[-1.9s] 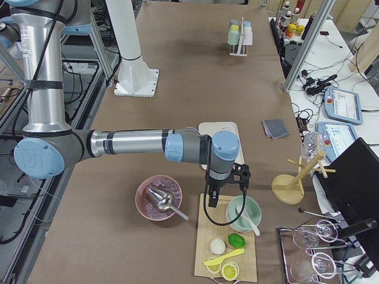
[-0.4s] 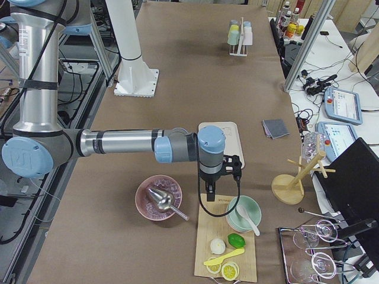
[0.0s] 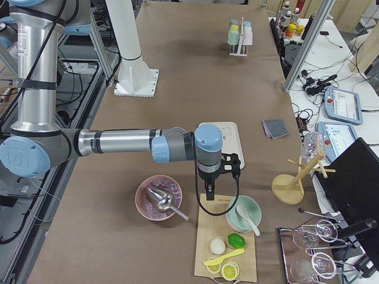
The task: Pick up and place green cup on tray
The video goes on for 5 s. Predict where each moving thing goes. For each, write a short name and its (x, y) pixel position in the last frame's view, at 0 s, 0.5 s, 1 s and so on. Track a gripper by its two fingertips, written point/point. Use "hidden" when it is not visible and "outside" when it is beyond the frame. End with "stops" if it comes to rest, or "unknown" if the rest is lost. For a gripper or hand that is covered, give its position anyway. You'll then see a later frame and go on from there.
cream rectangular tray: (221, 146) (221, 146) (221, 146) (221, 146) (221, 146) (221, 146) (221, 146) (221, 146) (221, 145) (221, 144) (224, 138)
robot's left gripper: outside outside outside (223, 2)/(217, 9) (222, 7)/(212, 14) (222, 11)/(212, 16) (220, 18)/(211, 22) (216, 25)/(210, 25) (214, 29)/(210, 25) (211, 37)/(208, 31) (212, 39)/(210, 33)
robot's right gripper: (211, 176)/(212, 197) (227, 168)/(229, 188) (235, 162)/(236, 180) (234, 159)/(237, 174) (230, 160)/(232, 173) (228, 163)/(230, 173) (227, 165)/(228, 174) (226, 167)/(227, 175) (226, 168)/(227, 174) (227, 169)/(227, 170) (230, 162)/(231, 162)

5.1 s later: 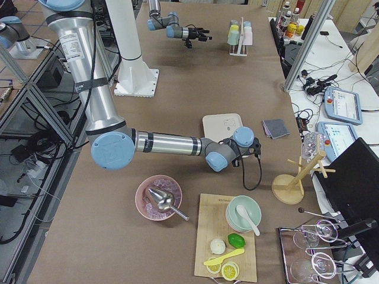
cream rectangular tray: (226, 136) (229, 115) (232, 94) (227, 84) (214, 83) (205, 81) (202, 83) stops
pale green cup: (233, 38) (233, 38) (233, 38) (233, 38) (233, 38) (233, 38) (233, 38) (233, 38) (233, 38) (234, 33) (234, 27)
robot's left gripper: (213, 39)/(210, 33) (222, 38)/(218, 33) (230, 39)/(226, 34) (234, 39)/(229, 33) (236, 38)/(231, 33) (237, 40)/(232, 35) (238, 40)/(233, 35) (238, 40)/(233, 35) (239, 38)/(235, 34) (240, 35)/(236, 31) (239, 31)/(235, 27)
robot's right gripper: (232, 159)/(232, 159) (239, 135)/(239, 136) (238, 110)/(238, 111) (226, 98)/(225, 99) (211, 99)/(211, 100) (206, 97)/(206, 97) (206, 100)/(206, 100) (207, 99)/(207, 103) (213, 97)/(213, 108) (227, 104)/(227, 117) (238, 126)/(239, 141)

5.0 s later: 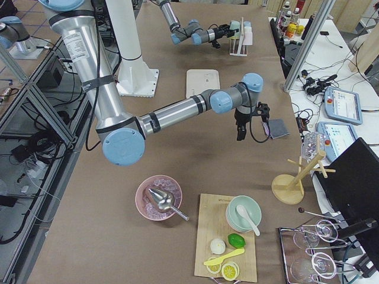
pale green cup: (235, 28) (234, 24) (234, 23) (236, 27) (233, 43) (228, 51) (222, 58) (218, 63) (214, 69) (209, 75) (210, 76)
robot's left gripper: (239, 31)/(235, 27) (237, 25)/(234, 21) (238, 23)/(234, 20) (241, 29)/(237, 32) (240, 42)/(234, 50) (233, 53)/(225, 60) (227, 61)/(218, 65) (219, 71)/(210, 73) (213, 78)/(205, 79) stops
robot's right gripper: (238, 124)/(239, 138) (229, 162)/(228, 180) (212, 189)/(207, 210) (209, 192)/(204, 213) (207, 192)/(205, 213) stops

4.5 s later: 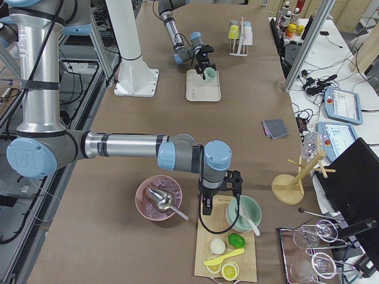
robot's left gripper: (213, 79)/(205, 80) (213, 81)/(205, 82) (214, 82)/(206, 83) (215, 82)/(206, 83) (215, 81)/(206, 82) (216, 80)/(207, 82) (216, 80)/(206, 81) (217, 79)/(206, 81) (217, 78)/(205, 80) (221, 71)/(209, 73) (246, 54)/(235, 59)

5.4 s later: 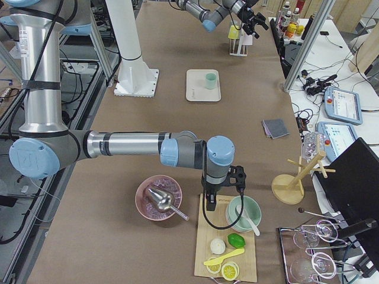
robot's left gripper: (267, 31)/(258, 39) (262, 2)/(256, 12) outside outside outside outside outside/(221, 1) outside/(218, 1) stops

